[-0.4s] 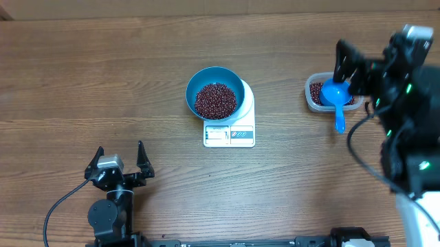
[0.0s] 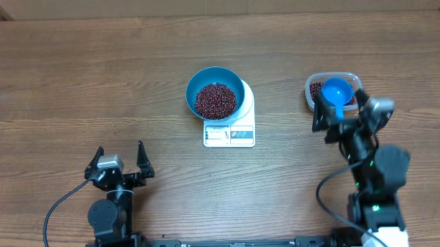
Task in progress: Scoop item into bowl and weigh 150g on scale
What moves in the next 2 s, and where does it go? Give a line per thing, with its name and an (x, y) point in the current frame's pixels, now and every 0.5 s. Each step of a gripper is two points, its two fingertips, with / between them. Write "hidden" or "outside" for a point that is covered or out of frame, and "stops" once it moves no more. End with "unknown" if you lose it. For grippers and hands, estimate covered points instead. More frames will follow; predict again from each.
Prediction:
robot's right gripper: (319, 96)/(356, 92) (310, 129)/(344, 124) (306, 139)/(338, 136) (310, 140)/(344, 137) (312, 139)/(349, 135)

